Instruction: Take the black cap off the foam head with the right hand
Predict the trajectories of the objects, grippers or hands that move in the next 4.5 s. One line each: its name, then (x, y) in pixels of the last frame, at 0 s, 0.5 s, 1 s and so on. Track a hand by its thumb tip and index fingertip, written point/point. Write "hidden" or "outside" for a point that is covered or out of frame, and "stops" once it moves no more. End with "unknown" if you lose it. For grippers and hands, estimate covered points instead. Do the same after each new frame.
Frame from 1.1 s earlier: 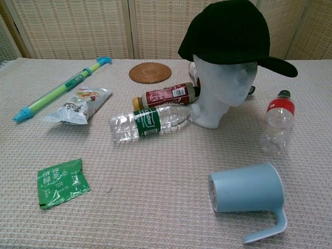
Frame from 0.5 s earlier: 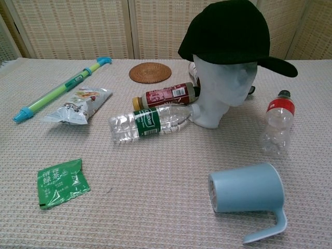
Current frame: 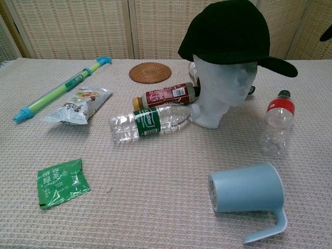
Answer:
black baseball cap: (232, 35) (232, 35) (232, 33) (232, 26) (242, 19) (254, 16) (299, 32) (311, 70) (303, 84) (303, 86)
clear bottle with red label: (278, 124) (278, 124) (278, 124) (278, 124) (278, 124) (278, 124) (278, 124) (279, 124) (286, 127) (289, 129)
right robot hand: (331, 83)/(321, 40) (281, 89)/(275, 50) (283, 68)/(278, 51) (278, 42)/(273, 25) (278, 14)/(271, 1) outside outside outside (326, 110)/(330, 86) outside

